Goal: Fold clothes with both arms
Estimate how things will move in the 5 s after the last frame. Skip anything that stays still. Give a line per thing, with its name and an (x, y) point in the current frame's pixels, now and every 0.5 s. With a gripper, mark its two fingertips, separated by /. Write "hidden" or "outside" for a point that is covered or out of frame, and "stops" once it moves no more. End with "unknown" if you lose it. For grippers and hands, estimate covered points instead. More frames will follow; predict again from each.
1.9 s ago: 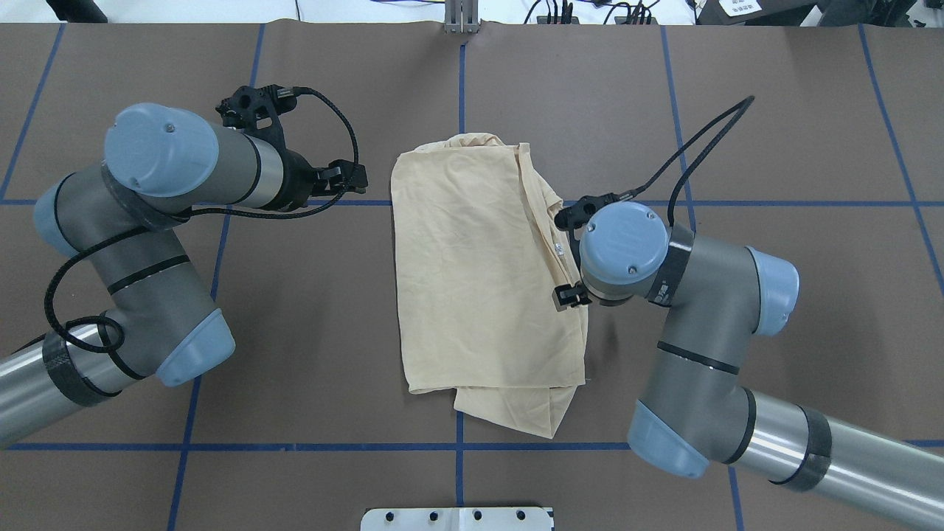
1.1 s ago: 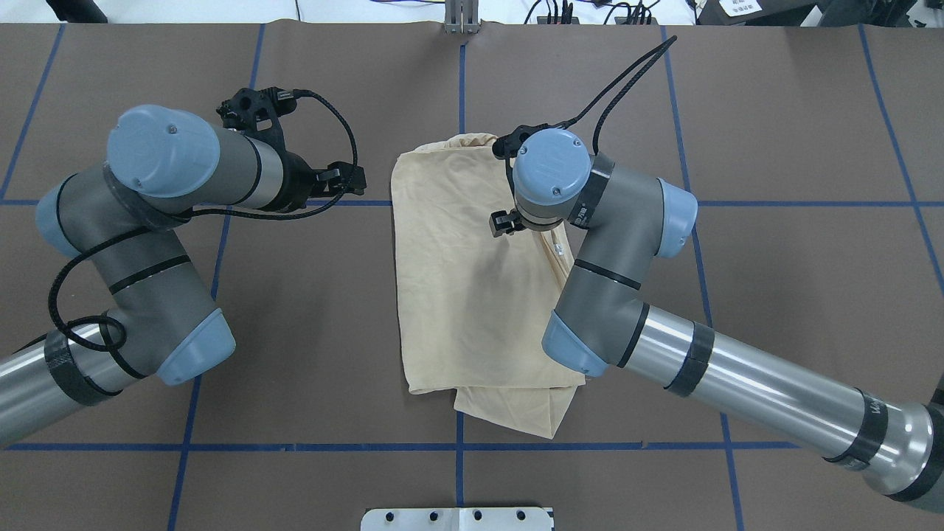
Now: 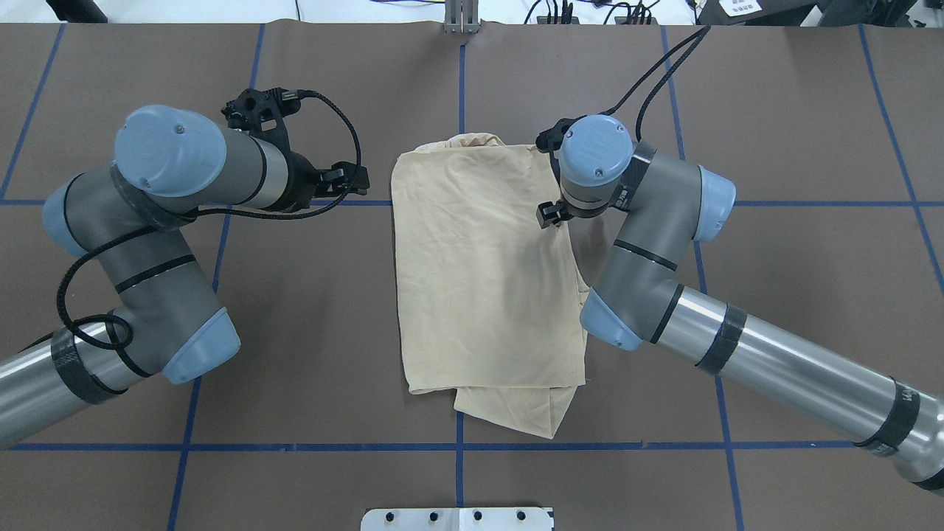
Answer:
robot's left gripper: (309, 200)/(362, 188) (313, 198)/(366, 186) (331, 216)/(384, 200) (383, 312)/(433, 286) (390, 382)/(437, 355) (395, 397)/(441, 372) (401, 394)/(442, 371) (404, 389)/(442, 367) (405, 386)/(442, 365) (409, 385)/(446, 364) (417, 381)/(439, 369)
robot's right gripper: (559, 221)/(607, 203) (583, 199)/(632, 182) (596, 203)/(648, 189) (598, 219)/(654, 217) (600, 225)/(657, 228) stops

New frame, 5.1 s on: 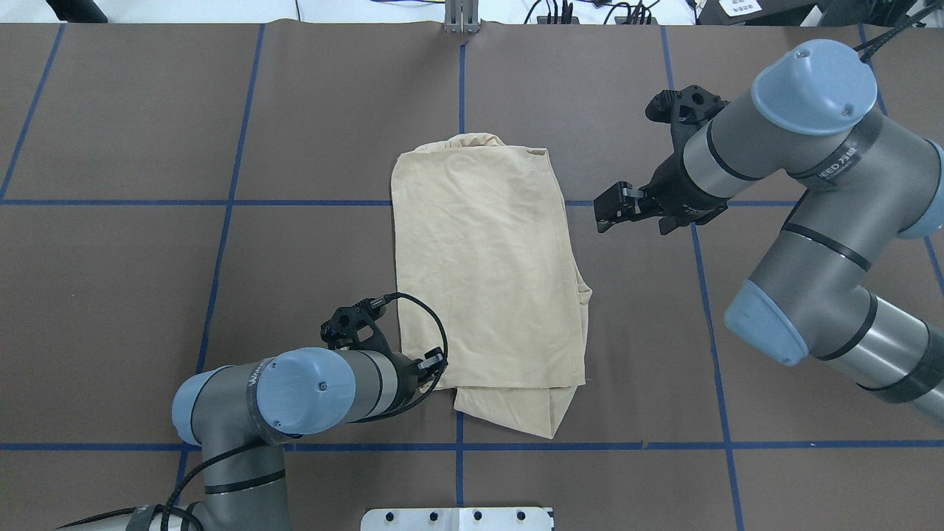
robot's left gripper: (419, 380)/(437, 370) (430, 370)/(431, 369) (429, 362)/(430, 362) stops
robot's right gripper: (601, 227)/(658, 229) (601, 227)/(658, 229) (579, 256)/(637, 265) (541, 308)/(598, 329) (527, 360)/(581, 389) (530, 371)/(582, 399) (523, 369)/(574, 396) (526, 367)/(576, 394) (534, 371)/(572, 393) (542, 377)/(564, 389) (557, 385)/(557, 385)

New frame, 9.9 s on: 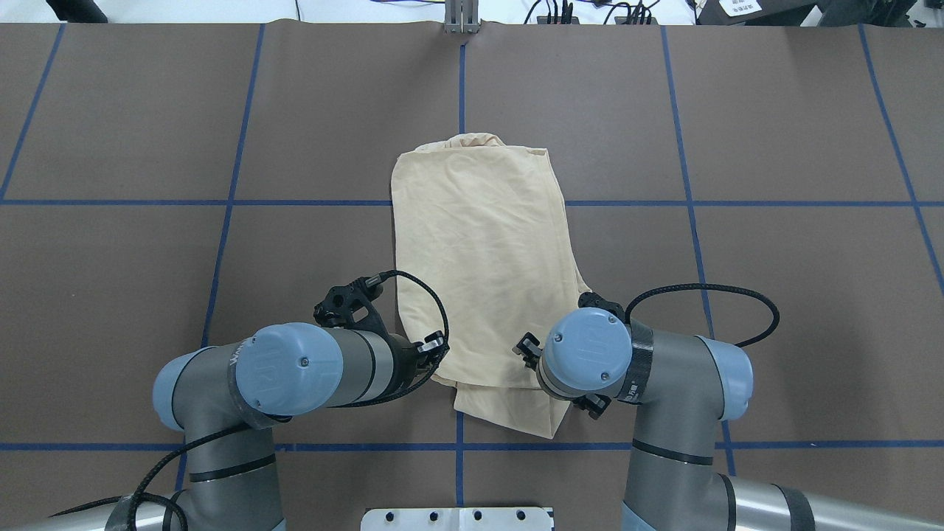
beige garment: (490, 279) (490, 279) (490, 279) (490, 279) (490, 279) (490, 279) (490, 279) (491, 280) (491, 279) (489, 264) (487, 243)
robot's left gripper: (431, 362)/(433, 361) (431, 362)/(433, 361) (431, 363)/(433, 362) (431, 363)/(432, 362) (431, 363)/(432, 362) (431, 363)/(432, 362) (431, 363)/(432, 362) (432, 363)/(433, 362) (435, 362)/(436, 361) (434, 341)/(435, 341) (425, 270)/(426, 269)
robot's right gripper: (533, 363)/(577, 400) (533, 364)/(576, 400) (535, 366)/(574, 399) (535, 366)/(569, 394) (536, 366)/(568, 393) (539, 367)/(566, 389) (543, 370)/(560, 385) (551, 375)/(553, 377) (547, 366)/(549, 368) (545, 343)/(547, 345) (539, 284)/(541, 286)

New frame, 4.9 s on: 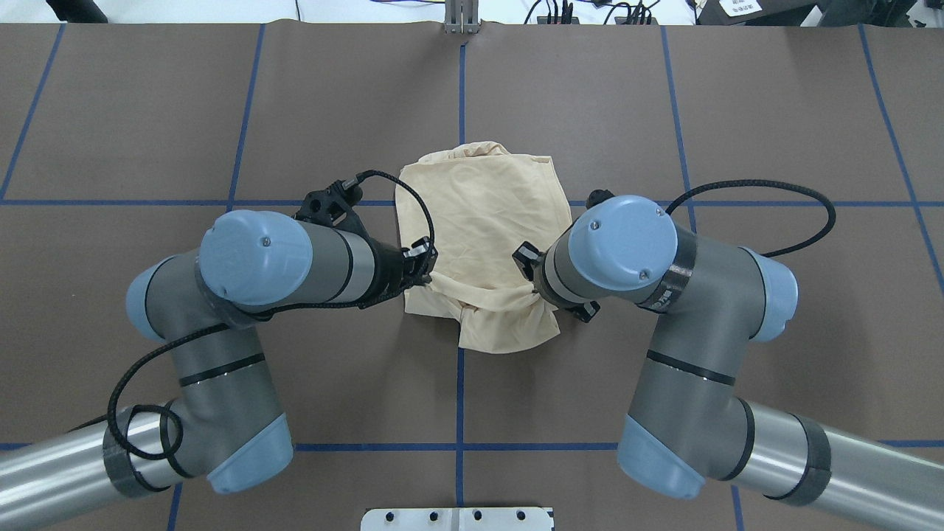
beige garment: (487, 245) (486, 232) (486, 219) (485, 212) stops
robot's left gripper: (425, 280)/(426, 279) (419, 210)/(420, 209) (413, 185)/(414, 184) (414, 179)/(415, 178) (409, 167)/(410, 166) (401, 161)/(402, 160) (411, 155)/(412, 154) (392, 152)/(412, 133) (342, 154)/(381, 122) (302, 162)/(343, 131) (299, 164)/(341, 134)
robot's right gripper: (539, 293)/(542, 295) (522, 219)/(525, 221) (524, 183)/(526, 185) (517, 174)/(519, 176) (516, 167)/(518, 169) (520, 164)/(522, 166) (512, 159)/(515, 162) (520, 124)/(548, 149) (493, 125)/(538, 156) (456, 201)/(510, 211) (458, 204)/(512, 196)

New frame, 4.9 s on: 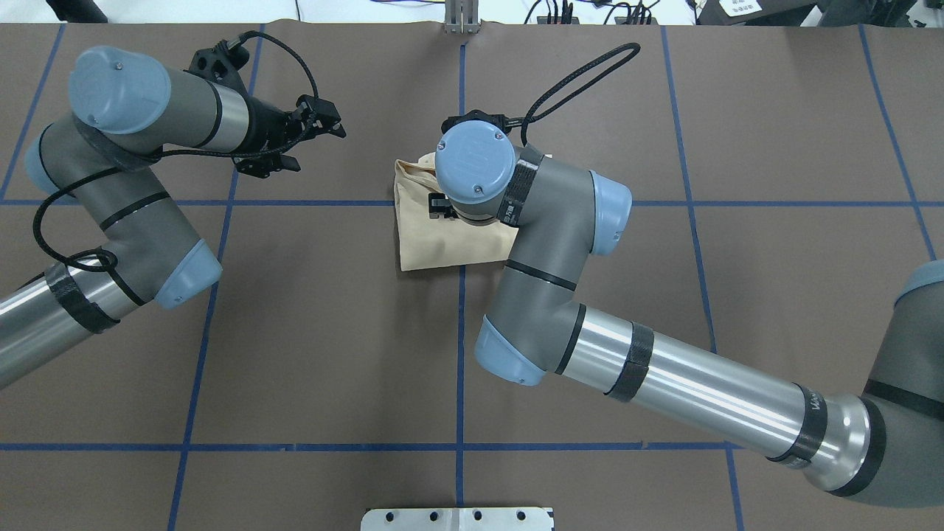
robot's left gripper: (299, 164)/(341, 133) (299, 165)/(341, 135) (299, 165)/(340, 135) (301, 164)/(342, 134) (303, 163)/(345, 133) (305, 162)/(347, 132) (304, 163)/(346, 132) (301, 164)/(343, 136) (299, 167)/(341, 138) (296, 166)/(338, 138) (285, 147)/(329, 121)
robot's right gripper: (457, 207)/(511, 201) (460, 192)/(513, 182) (462, 173)/(513, 163) (460, 188)/(509, 178) (465, 195)/(514, 185) (457, 179)/(508, 169) (469, 175)/(519, 164) (466, 193)/(515, 183) (462, 168)/(511, 159) (468, 137)/(517, 129) (483, 105)/(534, 98)

